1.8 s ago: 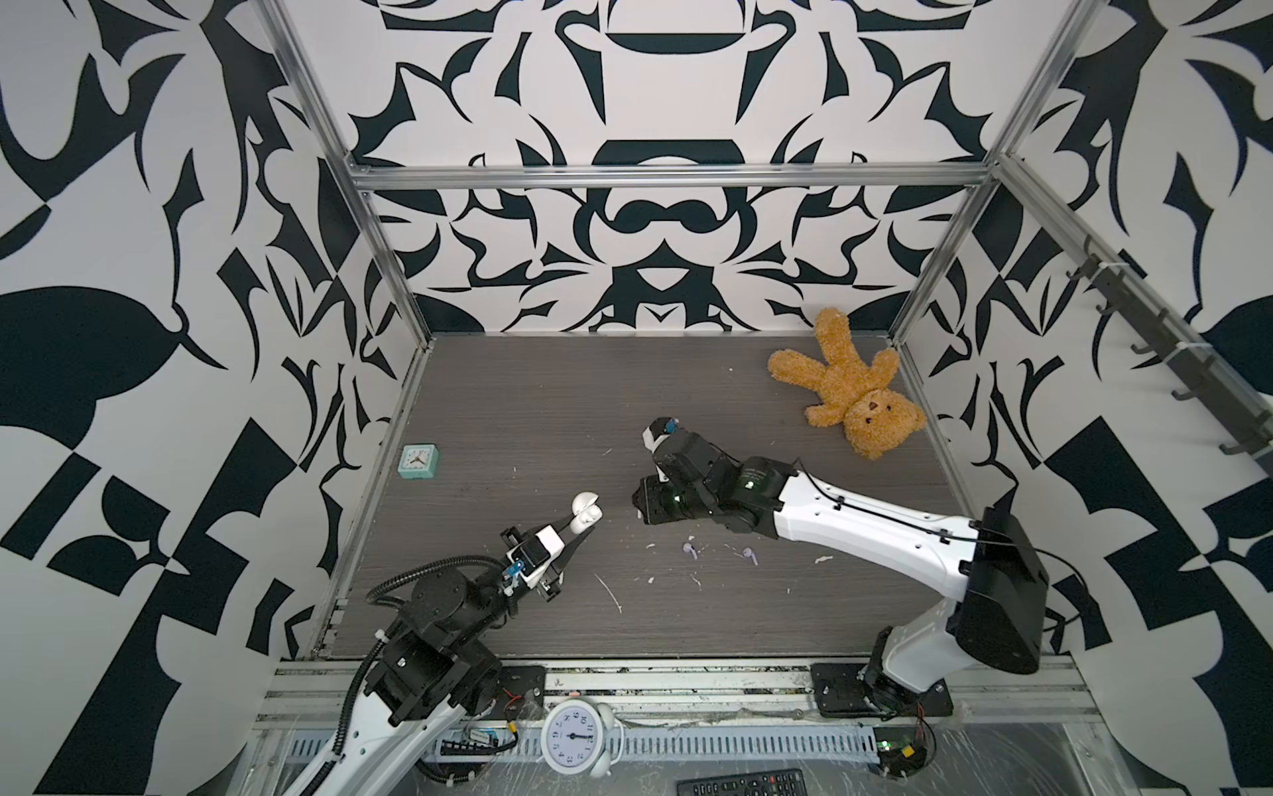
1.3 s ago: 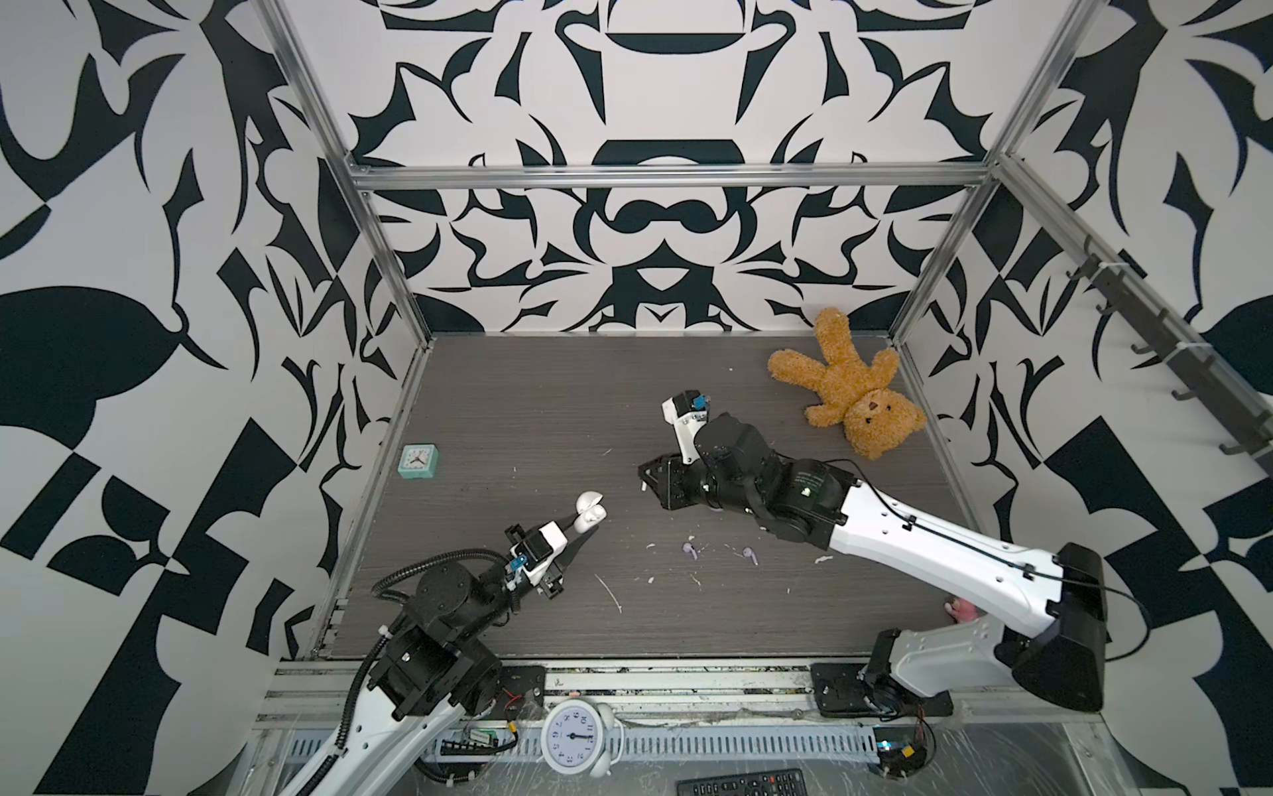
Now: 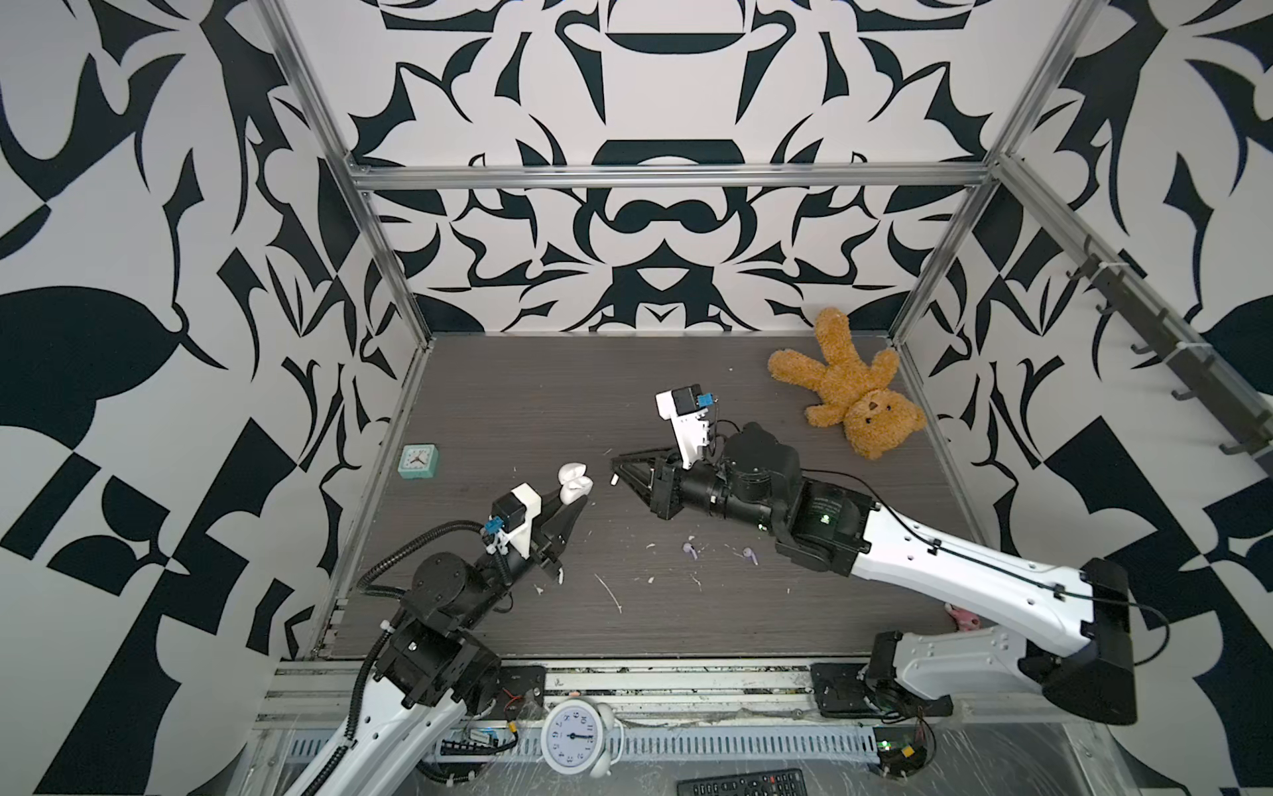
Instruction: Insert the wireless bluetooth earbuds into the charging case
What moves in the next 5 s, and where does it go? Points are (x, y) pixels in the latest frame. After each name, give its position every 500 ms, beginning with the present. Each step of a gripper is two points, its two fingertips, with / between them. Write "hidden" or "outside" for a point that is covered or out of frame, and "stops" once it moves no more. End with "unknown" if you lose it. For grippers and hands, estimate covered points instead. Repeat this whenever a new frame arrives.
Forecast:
white charging case: (575, 482) (597, 492) (618, 501) stops
robot's left gripper: (575, 487)/(586, 497) (581, 475)/(591, 483) (613, 497)/(623, 508) (622, 499)/(633, 510) stops
robot's right gripper: (612, 463)/(619, 459) (615, 458)/(622, 454) (613, 455)/(620, 451) (628, 459)/(634, 454) (634, 469)/(640, 465) (629, 476)/(635, 472) (628, 481)/(634, 478) stops

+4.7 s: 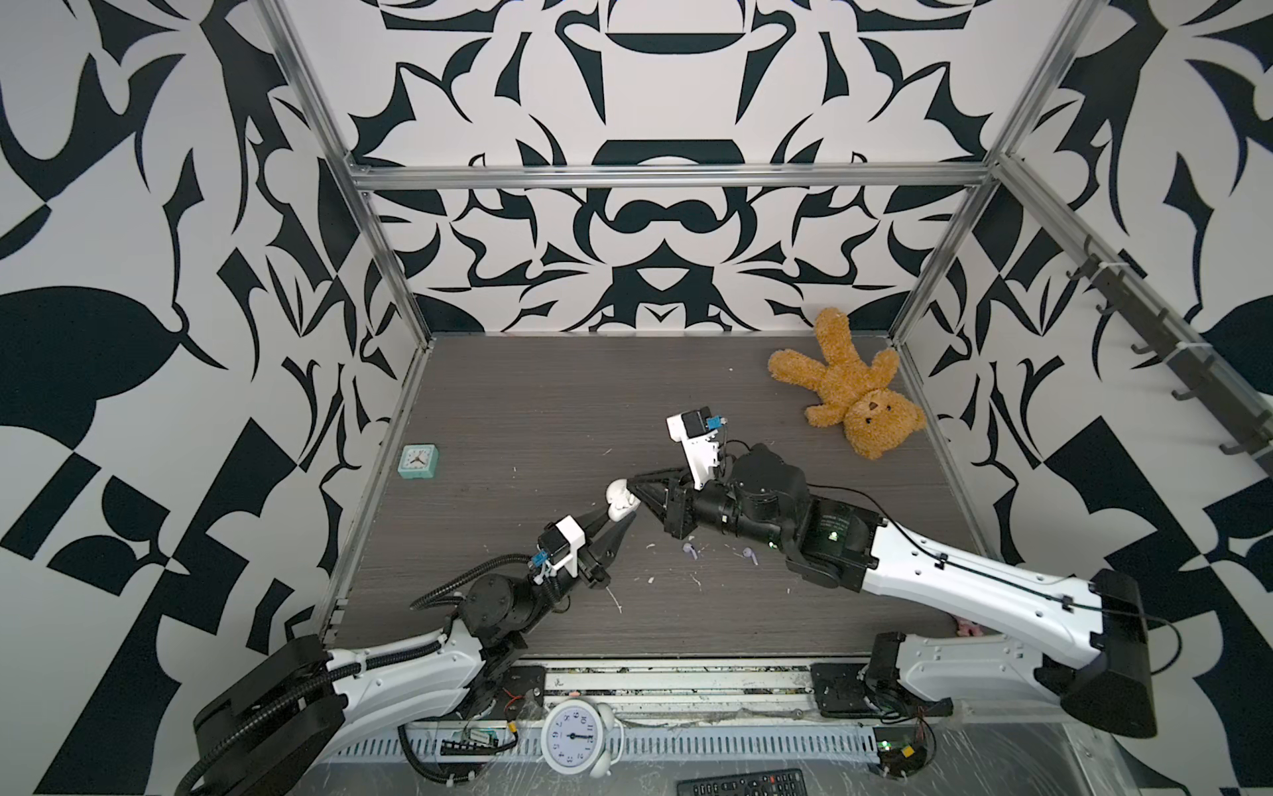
white charging case: (623, 499) (623, 499) (608, 483) (594, 467) (567, 452) (555, 454) stops
white earbud: (627, 492) (627, 494) (614, 478) (601, 463) (577, 448) (565, 450) (559, 462) stops
robot's left gripper: (622, 499)/(632, 510) (622, 499)/(633, 511) (622, 499)/(633, 511) (612, 487)/(623, 498) (568, 448)/(581, 457) (559, 456)/(572, 465) stops
robot's right gripper: (628, 484)/(634, 481) (628, 490)/(634, 487) (635, 493)/(648, 486) (663, 460)/(697, 440) (645, 489)/(676, 473) (584, 570)/(606, 552) (560, 576)/(578, 559) (557, 575)/(572, 559) (556, 576)/(567, 563) (558, 571)/(566, 562) (577, 569)/(582, 562)

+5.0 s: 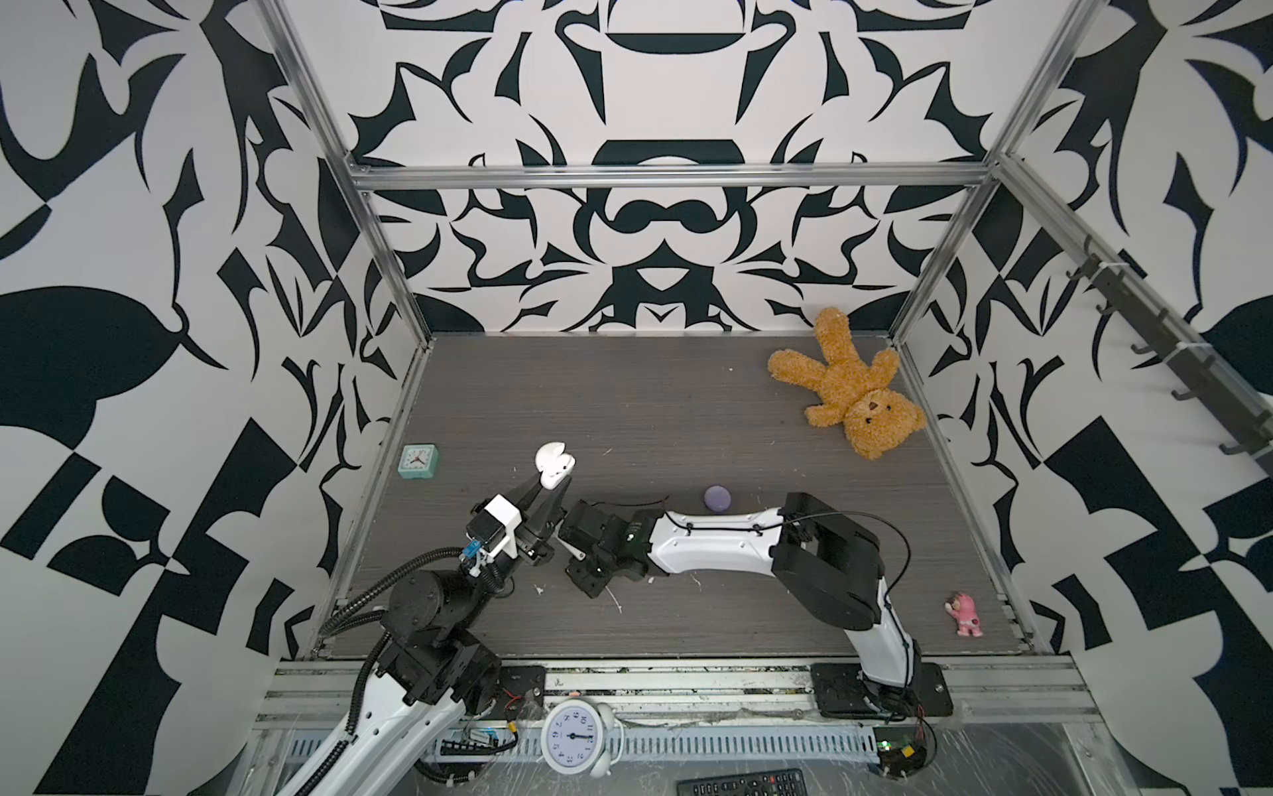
robot's right gripper: (577, 569)/(582, 562) (616, 557)/(621, 550) (619, 559)/(628, 548) (604, 559)/(612, 549) (603, 558)/(609, 550) (600, 564)/(606, 556) (599, 566)/(604, 560) (601, 563)/(604, 558) (596, 573)/(604, 559) (595, 566)/(604, 552) (598, 560)/(604, 551)

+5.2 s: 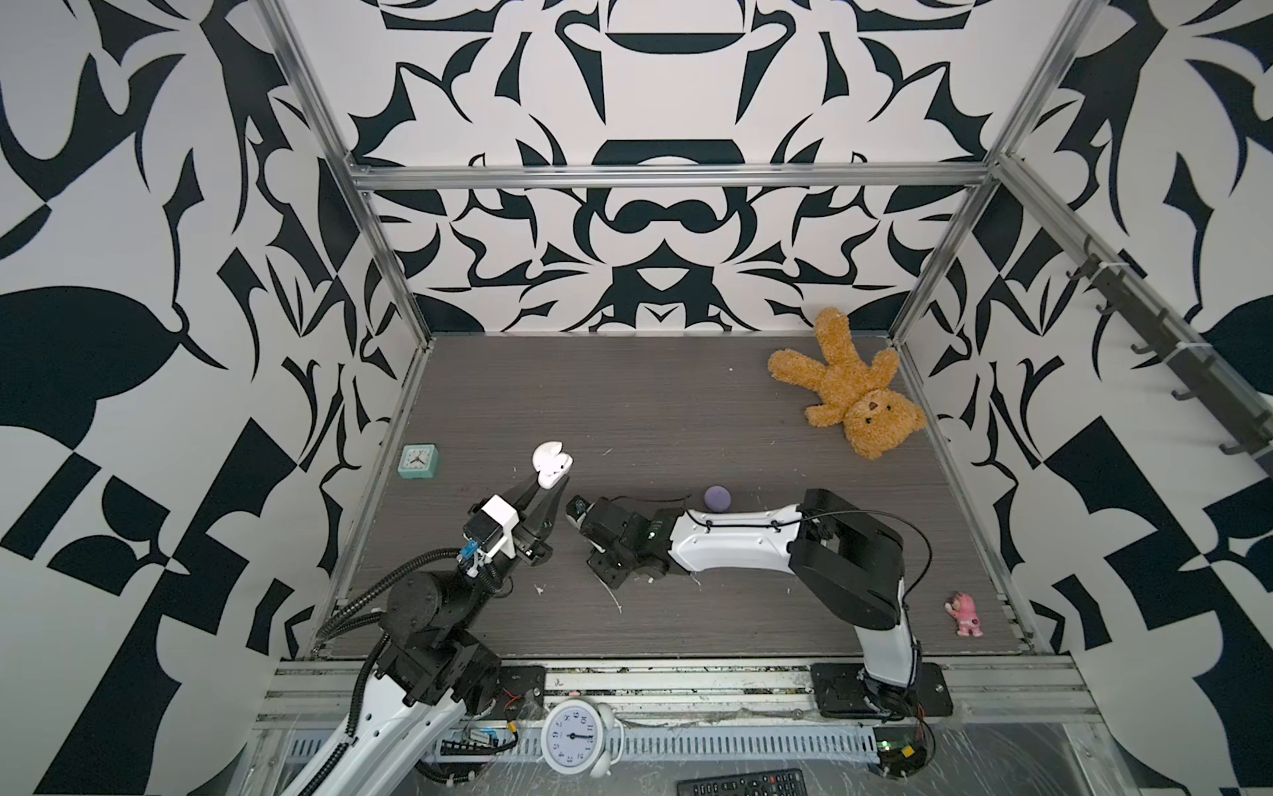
white charging case: (551, 464) (553, 466) (555, 466) (562, 465) (569, 464) (571, 462) (594, 474) (608, 480) stops
white earbud: (561, 462) (563, 464) (565, 464) (572, 463) (579, 462) (581, 462) (602, 474) (616, 480) (625, 480) (627, 482) hidden
robot's left gripper: (554, 464)/(567, 475) (556, 465)/(569, 476) (558, 466)/(571, 477) (563, 468)/(576, 479) (572, 466)/(584, 477) (576, 467)/(586, 474) (597, 480)/(607, 486) (611, 488)/(620, 496) stops
robot's right gripper: (600, 556)/(607, 548) (619, 533)/(627, 529) (634, 530)/(643, 527) (640, 524)/(649, 522) (642, 500)/(650, 498) (654, 475)/(663, 473) (655, 452)/(664, 450) (634, 453)/(643, 449) (622, 451)/(631, 447) (614, 458)/(622, 453) (609, 467)/(617, 462)

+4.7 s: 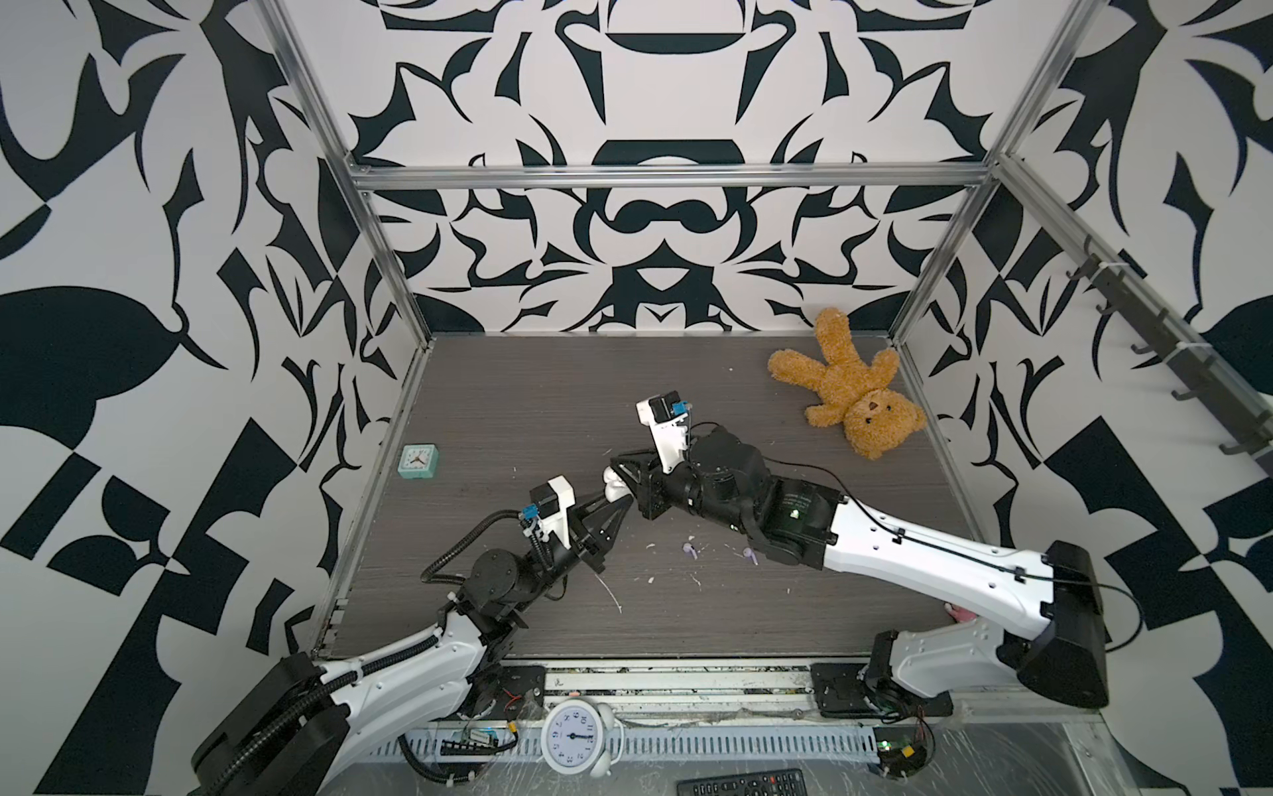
white earbud: (615, 474) (613, 478) (613, 478) (614, 478) (615, 478) (615, 480) (616, 481) (616, 483) (618, 488) (622, 494) (625, 497)
robot's right gripper: (611, 463)/(619, 458) (609, 467)/(616, 463) (610, 467)/(618, 462) (612, 468)/(620, 464) (613, 469)/(621, 465) (614, 473)/(622, 467) (615, 472)/(622, 468) (617, 475)/(623, 471) (620, 479)/(626, 474) (626, 485)/(632, 480) (626, 490)/(632, 485)

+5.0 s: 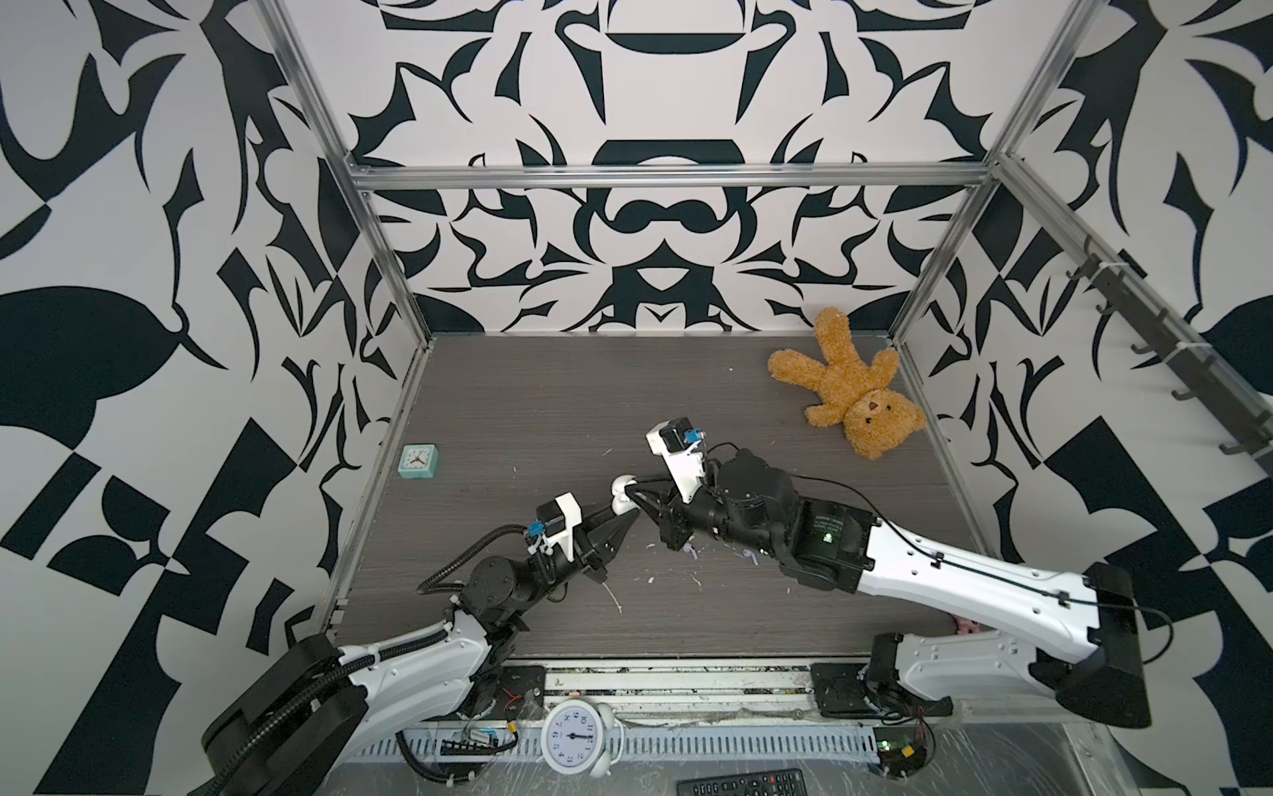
robot's right gripper: (626, 490)/(632, 485) (625, 493)/(630, 488) (628, 502)/(633, 496) (632, 509)/(636, 502) (634, 511)/(638, 504) (631, 516)/(635, 508) (629, 517)/(633, 509) (627, 520)/(631, 512) (626, 523)/(631, 511) stops

